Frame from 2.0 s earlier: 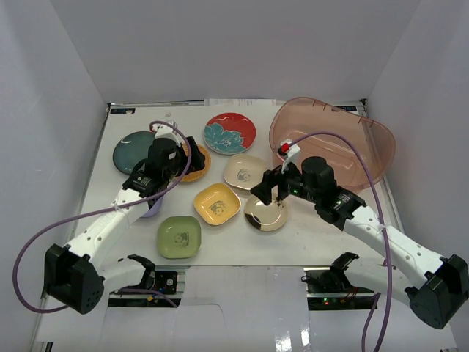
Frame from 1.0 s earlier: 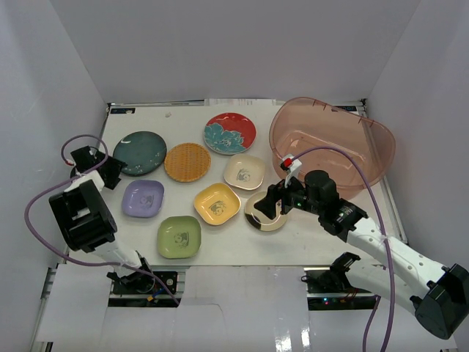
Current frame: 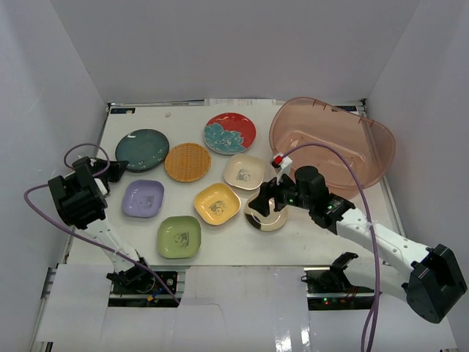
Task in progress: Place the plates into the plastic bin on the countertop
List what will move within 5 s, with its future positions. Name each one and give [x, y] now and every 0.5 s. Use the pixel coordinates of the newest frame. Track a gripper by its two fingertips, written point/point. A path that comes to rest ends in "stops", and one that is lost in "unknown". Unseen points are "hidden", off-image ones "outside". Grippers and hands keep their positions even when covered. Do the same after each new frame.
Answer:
dark teal round plate: [142, 150] [156, 136] [200, 130] [219, 146] [253, 139] [318, 125] [321, 150] [318, 160] stops
robot's left gripper: [127, 162]/[127, 162] [123, 142]/[123, 142] [174, 141]/[174, 141] [195, 150]/[195, 150] [206, 155]/[212, 150] [224, 170]/[237, 174] [221, 174]/[237, 177] [219, 153]/[237, 152] [198, 133]/[211, 125] [202, 133]/[211, 127] [210, 135]/[211, 134]
robot's right gripper: [248, 204]/[262, 193] [231, 181]/[245, 172] [227, 137]/[245, 133] [235, 142]/[246, 141] [255, 138]/[255, 139] [347, 127]/[348, 128] [338, 153]/[338, 154] [332, 148]/[350, 159] [332, 135]/[352, 145] [315, 137]/[334, 144] [302, 138]/[320, 143]

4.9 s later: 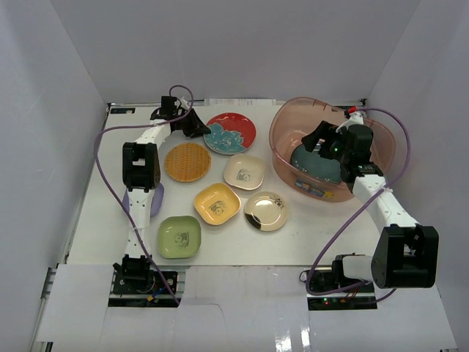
red plate with teal flower: [230, 133] [224, 128] [215, 111] [223, 117] [233, 133] [288, 130] [325, 145] [317, 160] [320, 163] [321, 160] [314, 157]
robot's left gripper: [208, 134]/[210, 132] [209, 136]/[209, 136] [185, 102]/[185, 102] [201, 124]/[201, 124] [204, 137]/[205, 136] [220, 165]/[232, 170] [210, 181]/[229, 189] [206, 178]/[226, 185] [212, 173]/[232, 176] [180, 160]/[199, 154] [149, 166]/[166, 156]
robot's right gripper: [304, 138]/[322, 144] [296, 136]/[313, 141] [256, 117]/[274, 111] [245, 116]/[261, 115] [253, 123]/[253, 123] [325, 112]/[325, 112] [347, 142]/[348, 143] [336, 161]/[337, 161] [333, 155]/[344, 166] [332, 154]/[350, 166] [323, 148]/[339, 155]

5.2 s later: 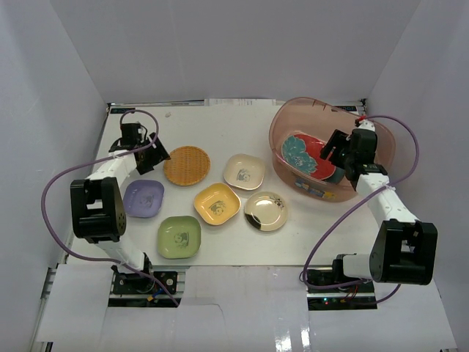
red plate with teal flower: [309, 157] [318, 163] stops
orange woven round plate: [187, 166] [189, 164] [193, 157] [200, 149] [230, 153] [270, 138] [321, 150] [321, 163] stops
robot's left gripper: [153, 168]/[169, 158] [161, 167]/[174, 159] [171, 153]/[171, 153] [178, 145]/[178, 145] [201, 150]/[201, 150] [213, 169]/[224, 170] [204, 188]/[221, 192] [194, 190]/[213, 193] [181, 188]/[195, 187] [152, 193]/[166, 187] [146, 192]/[160, 187]
robot's right gripper: [322, 150]/[339, 157] [320, 149]/[339, 156] [277, 150]/[294, 149] [236, 156]/[250, 152] [238, 154]/[244, 154] [308, 124]/[308, 125] [342, 151]/[343, 151] [332, 150]/[349, 164] [255, 161]/[259, 160] [239, 189]/[247, 178] [245, 190]/[246, 189]

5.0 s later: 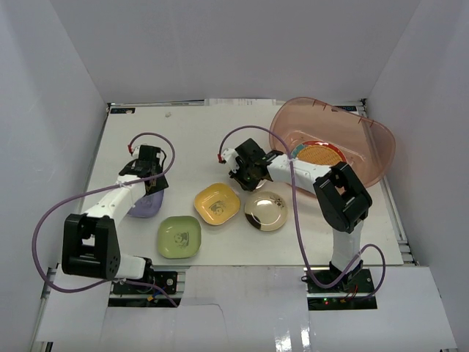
cream square plate: [246, 171] [253, 140] [316, 115] [320, 154] [321, 158] [321, 159] [321, 159] [321, 159] [321, 159] [321, 159] hidden
yellow square plate: [217, 204] [217, 204] [217, 204] [217, 204] [217, 204] [216, 199] [250, 153] [306, 129] [321, 156] stops
purple square plate: [143, 199] [144, 199] [144, 199] [144, 199] [144, 199] [144, 200] [147, 197] [203, 159] [280, 118] [309, 131] [318, 151]
robot's left gripper: [146, 192]/[160, 187] [153, 194]/[155, 193] [156, 193]/[158, 192] [158, 194]/[158, 194] [152, 179]/[160, 175] [161, 194]/[172, 190] [161, 187]/[161, 187] [218, 135]/[218, 135] [305, 130]/[305, 130] [336, 143]/[336, 143] [334, 157]/[341, 162]
robot's right gripper: [244, 188]/[245, 187] [232, 150]/[232, 150] [306, 137]/[306, 137] [298, 156]/[308, 154] [240, 163]/[253, 153] [232, 198]/[238, 193] [245, 148]/[245, 148] [342, 147]/[342, 147] [334, 148]/[349, 154] [389, 112]/[395, 117] [381, 116]/[387, 121]

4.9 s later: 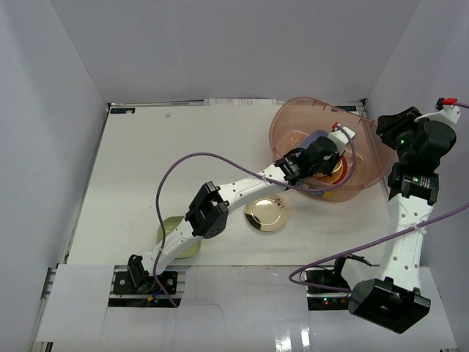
purple square plate: [317, 147] [321, 158] [321, 158] [321, 158] [321, 158] [321, 158] [321, 158] [321, 158] hidden hidden hidden
green square plate: [179, 237] [179, 237] [179, 237] [179, 237] [183, 234] [300, 115] [322, 143] [321, 155] stops
beige round plate with black patch: [266, 211] [266, 211] [266, 211] [266, 211] [266, 211] [266, 211] [266, 211] [266, 211] [262, 214] [258, 212] [269, 193]
robot's left gripper: [336, 160]/[336, 160] [330, 136]/[351, 151] [223, 122]/[252, 129] [156, 174]/[183, 172] [165, 178]/[191, 179] [189, 184]/[213, 189] [223, 210]/[242, 213] [232, 219]/[250, 219] [250, 207]/[250, 207] [235, 204]/[235, 204] [224, 195]/[241, 198]
robot's right gripper: [382, 117]/[388, 121] [376, 111]/[383, 115] [273, 142]/[280, 142] [201, 222]/[216, 216] [199, 221]/[199, 221] [320, 112]/[320, 112] [346, 149]/[347, 149] [332, 141]/[347, 151] [280, 164]/[294, 165] [267, 194]/[285, 190] [267, 195]/[267, 195]

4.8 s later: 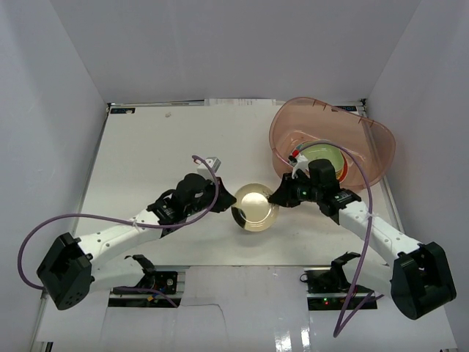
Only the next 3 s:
beige round plate with black patch: [255, 208] [294, 166] [327, 136] [326, 155] [325, 158] stops
robot's left gripper: [236, 199]/[236, 199] [199, 170]/[222, 175] [184, 182]/[208, 188] [185, 182]/[209, 188] [184, 182]/[209, 188] [184, 171]/[208, 177] [165, 151]/[188, 159]
robot's right gripper: [269, 199]/[270, 198] [300, 143]/[300, 143] [343, 144]/[344, 145] [339, 153]/[347, 159] [336, 147]/[353, 157] [314, 140]/[329, 140] [336, 161]/[360, 146]

